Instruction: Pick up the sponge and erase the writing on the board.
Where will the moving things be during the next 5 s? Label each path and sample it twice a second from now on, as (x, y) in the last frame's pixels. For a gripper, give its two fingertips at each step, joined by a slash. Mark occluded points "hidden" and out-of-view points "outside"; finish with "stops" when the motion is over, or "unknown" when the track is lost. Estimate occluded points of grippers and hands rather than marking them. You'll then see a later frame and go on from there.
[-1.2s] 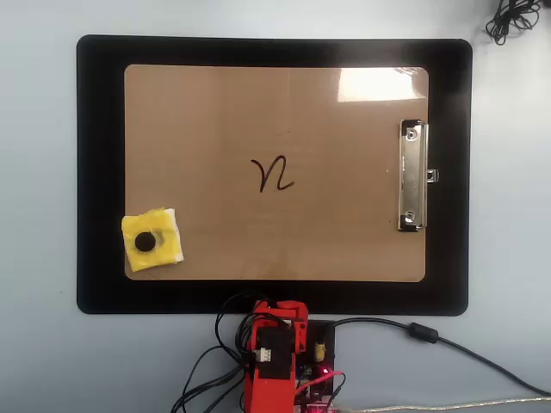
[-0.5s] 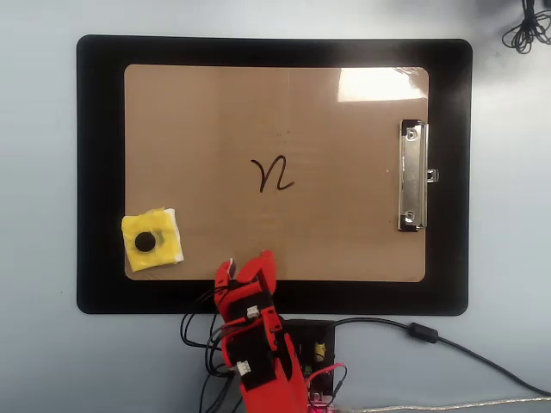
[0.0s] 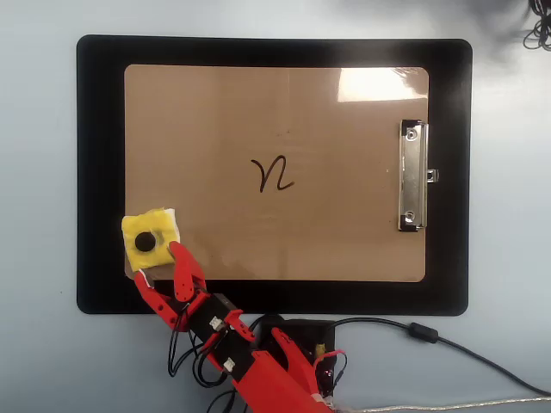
yellow sponge with black knob: (152, 240) (152, 240) (152, 240) (154, 233) (228, 227) (283, 202) (293, 162) (288, 154) (280, 181) (275, 209) (262, 188)
red robot gripper: (139, 271)/(172, 243) (139, 256)/(168, 230) (132, 250)/(159, 223) (136, 240)/(157, 220) (214, 224)/(238, 218) (271, 192)/(298, 194) (281, 151)/(307, 154) (276, 143)/(302, 146) (268, 172)/(293, 173) (263, 200)/(288, 201) (249, 180)/(275, 179)

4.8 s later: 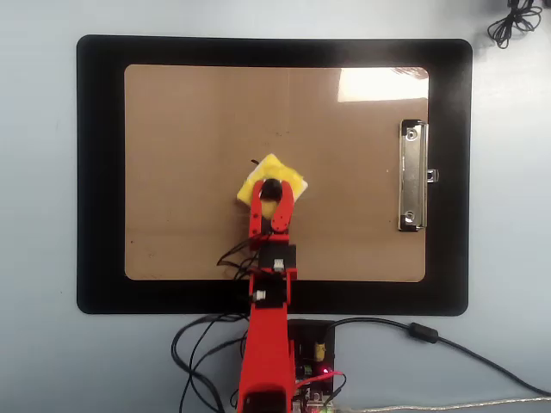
yellow sponge with black knob: (272, 188) (253, 196) (261, 224) (278, 200) (295, 176) (265, 181) (202, 205) (139, 229) (143, 227) stops
red robot gripper: (260, 181)/(285, 182) (240, 188)/(265, 186) (249, 218)/(273, 216) (267, 191)/(291, 192) (285, 165)/(309, 169) (253, 172)/(276, 171) (187, 201)/(209, 191) (121, 230)/(142, 212) (128, 250)/(159, 228) (157, 271)/(190, 251) (219, 291)/(245, 283)

